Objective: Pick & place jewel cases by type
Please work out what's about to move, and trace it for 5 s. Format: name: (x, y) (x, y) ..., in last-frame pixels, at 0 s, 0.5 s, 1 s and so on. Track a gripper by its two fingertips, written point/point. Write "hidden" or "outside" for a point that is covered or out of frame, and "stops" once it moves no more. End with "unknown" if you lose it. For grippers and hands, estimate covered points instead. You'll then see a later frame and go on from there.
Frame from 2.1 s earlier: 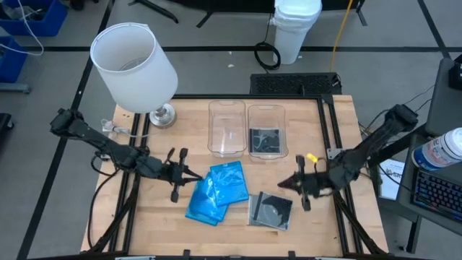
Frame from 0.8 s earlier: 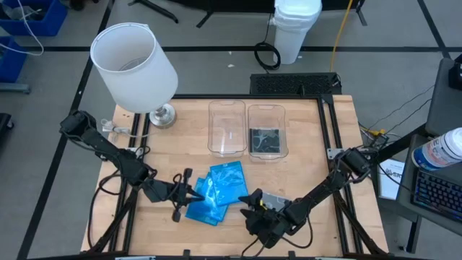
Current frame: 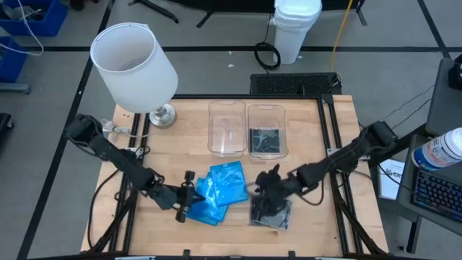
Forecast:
blue jewel case: (229, 183) (229, 183) (229, 183) (229, 183) (229, 182) (228, 182) (227, 186) (226, 170) (224, 139) (228, 122) (229, 124)
robot's left gripper: (207, 200)/(207, 200) (207, 200)/(207, 200) (210, 196)/(210, 197) (213, 194)/(213, 195) (215, 193)/(215, 193) (217, 193)/(216, 194) (215, 202)/(214, 204) (209, 210)/(209, 212) (211, 203)/(211, 203) stops
robot's right gripper: (251, 201)/(255, 192) (247, 189)/(252, 183) (244, 190)/(249, 186) (241, 190)/(245, 185) (238, 190)/(242, 186) (237, 189)/(238, 186) (238, 192)/(238, 191) (247, 166)/(247, 164) (237, 129)/(238, 128) (236, 127)/(238, 127) (231, 130)/(233, 130)

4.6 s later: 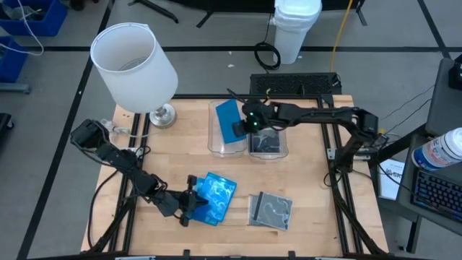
blue jewel case: (230, 121) (228, 125) (226, 129) (224, 131) (224, 132) (225, 133) (228, 136) stops
robot's left gripper: (210, 202)/(210, 203) (210, 202)/(209, 203) (210, 202)/(209, 203) (209, 202)/(208, 204) (209, 202)/(208, 204) (209, 202)/(209, 204) (209, 202)/(209, 204) (209, 202)/(208, 204) (210, 202)/(209, 204) (213, 199)/(212, 201) (238, 212)/(238, 215)
robot's right gripper: (237, 128)/(238, 128) (231, 130)/(232, 130) (232, 134)/(233, 134) (226, 134)/(228, 133) (224, 140)/(230, 138) (228, 141)/(235, 138) (232, 128)/(239, 123) (259, 148)/(262, 139) (277, 190)/(277, 185) (283, 192)/(282, 191) (294, 197)/(294, 197)

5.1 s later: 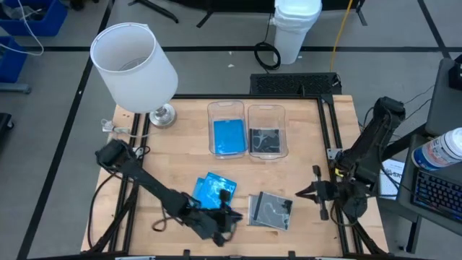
robot's left gripper: (245, 216)/(245, 219) (264, 223)/(263, 228) (261, 223)/(258, 232) (260, 218)/(256, 226) (260, 215)/(255, 221) (260, 215)/(256, 222) stops
robot's right gripper: (297, 195)/(297, 195) (303, 202)/(303, 201) (299, 202)/(300, 197) (295, 201)/(299, 192) (293, 201)/(296, 193) (293, 201)/(295, 195) (294, 206)/(297, 201) (295, 210)/(298, 206) (295, 207)/(298, 203) (296, 204)/(301, 200) (295, 198)/(300, 193)

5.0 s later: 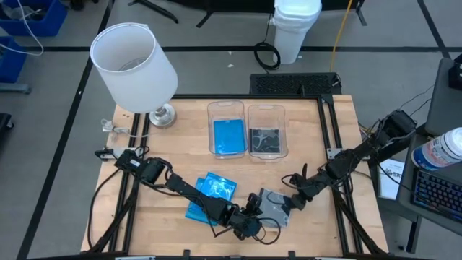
black jewel case: (274, 207) (270, 204) (268, 195) (267, 194) (267, 194) (267, 194) (268, 193) (271, 196) (275, 199) stops
black jewel case: (265, 211) (265, 211) (265, 209) (265, 209) (265, 209) (265, 209) (266, 208) (269, 208) (274, 209) (274, 209) (278, 194)
robot's left gripper: (263, 213)/(259, 220) (263, 212)/(260, 219) (265, 202)/(263, 209) (266, 200)/(264, 207) (259, 204)/(256, 210) (255, 200)/(251, 207) (253, 196)/(250, 203) (255, 195)/(252, 202) (258, 195)/(256, 202) (257, 193)/(255, 200) (253, 201)/(252, 208)
robot's right gripper: (295, 198)/(300, 193) (288, 193)/(293, 188) (284, 196)/(287, 191) (283, 196)/(285, 191) (287, 204)/(288, 198) (286, 184)/(289, 176) (282, 186)/(285, 178) (281, 199)/(282, 193) (278, 203)/(278, 198) (277, 200)/(277, 198) (275, 197)/(275, 197)

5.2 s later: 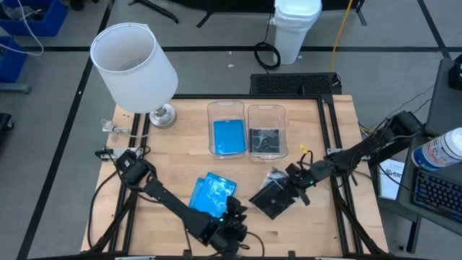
black jewel case: (273, 200) (272, 179) (274, 140) (273, 130) (272, 132) (270, 132) (268, 137) (268, 142) stops
robot's left gripper: (248, 207)/(247, 215) (230, 202)/(230, 210) (224, 186)/(222, 193) (224, 188)/(222, 195) (223, 190)/(221, 198) (223, 189)/(222, 196) (222, 191)/(221, 199) (222, 191)/(221, 198) (222, 190)/(221, 198) (222, 190)/(221, 198) (214, 189)/(212, 196)
robot's right gripper: (277, 196)/(276, 196) (276, 181)/(276, 180) (284, 129)/(284, 129) (275, 125)/(275, 124) (270, 127)/(270, 126) (267, 129)/(267, 128) (266, 133)/(266, 132) (266, 137)/(266, 137) (264, 138)/(264, 137) (266, 131)/(266, 124) (259, 124)/(260, 114)

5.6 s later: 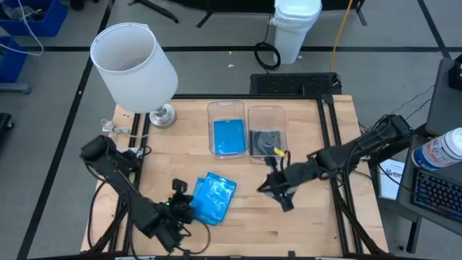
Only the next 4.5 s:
robot's left gripper: (193, 196)/(192, 196) (192, 196)/(192, 197) (195, 196)/(194, 199) (199, 202)/(194, 214) (198, 203)/(194, 216) (196, 201)/(191, 214) (196, 201)/(191, 214) (200, 203)/(195, 215) (202, 204)/(196, 215) (200, 201)/(195, 212)
robot's right gripper: (257, 191)/(257, 191) (244, 196)/(244, 196) (236, 196)/(236, 188) (237, 196)/(239, 185) (237, 196)/(239, 185) (236, 197)/(237, 185) (236, 193)/(239, 182) (238, 188)/(243, 181) (235, 187)/(240, 180) (231, 190)/(235, 183)

